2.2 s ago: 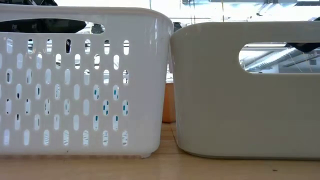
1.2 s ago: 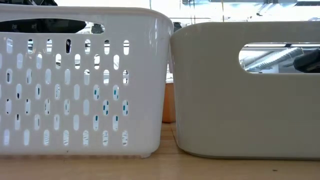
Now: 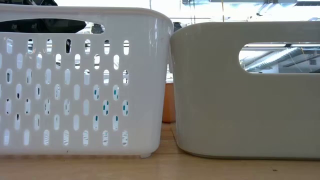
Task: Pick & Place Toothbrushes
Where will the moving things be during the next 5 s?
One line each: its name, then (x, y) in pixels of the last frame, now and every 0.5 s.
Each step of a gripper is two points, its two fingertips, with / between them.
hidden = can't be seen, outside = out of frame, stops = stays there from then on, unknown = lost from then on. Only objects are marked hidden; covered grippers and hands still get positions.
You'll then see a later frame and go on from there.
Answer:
right gripper: outside outside outside outside outside outside outside outside outside (150, 49)/(150, 49) (147, 59)/(147, 59)

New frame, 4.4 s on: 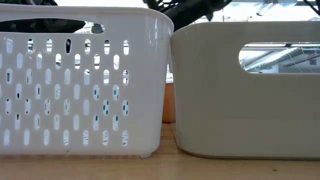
right gripper: (150, 48)/(150, 48) (148, 57)/(148, 57) (145, 66)/(145, 66) (142, 75)/(142, 75) (142, 76)/(142, 76) (139, 76)/(143, 78) (129, 76)/(153, 80) (133, 59)/(155, 63) (137, 41)/(157, 46) (176, 40)/(193, 45) (224, 43)/(238, 49)

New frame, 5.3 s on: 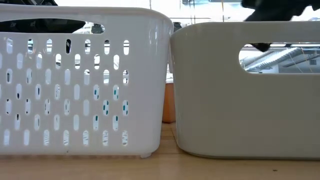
beige plastic basket: (246, 91) (246, 91) (246, 91) (246, 91) (246, 91) (246, 91) (246, 91) (246, 91) (246, 91) (237, 90) (237, 90)
right gripper: (253, 45)/(265, 51) (280, 53)/(302, 61) (263, 53)/(278, 66) (250, 60)/(262, 84) (252, 91)/(273, 99) (244, 107)/(267, 112) (235, 117)/(256, 119) (233, 119)/(251, 122) (238, 121)/(245, 122) (242, 122)/(244, 122) (243, 118)/(245, 118)

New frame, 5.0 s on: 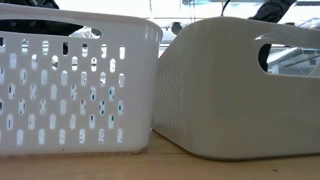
right gripper: (243, 118)/(245, 118) (247, 102)/(250, 102) (244, 77)/(246, 77) (231, 49)/(233, 49) (220, 33)/(222, 33) outside outside outside outside outside outside

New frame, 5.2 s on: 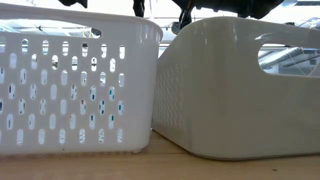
blue packaged toothbrush: hidden hidden (136, 3) hidden (112, 67) (112, 70) hidden hidden hidden hidden hidden
left gripper: outside outside outside (98, 44)/(98, 44) (114, 65)/(114, 65) (117, 70)/(117, 70) (122, 74)/(122, 74) (122, 76)/(122, 76) (118, 80)/(120, 80) (107, 80)/(125, 80) (105, 80)/(126, 79)
right gripper: outside outside (156, 11)/(173, 0) (156, 0)/(173, 0) outside outside outside outside outside outside outside

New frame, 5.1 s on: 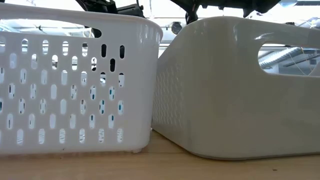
left gripper: (105, 80)/(126, 79) (97, 69)/(118, 67) (90, 58)/(111, 56) (72, 49)/(90, 46) (15, 49)/(32, 41) (0, 47)/(9, 43) (0, 47)/(14, 46) (1, 47)/(23, 48) outside outside outside

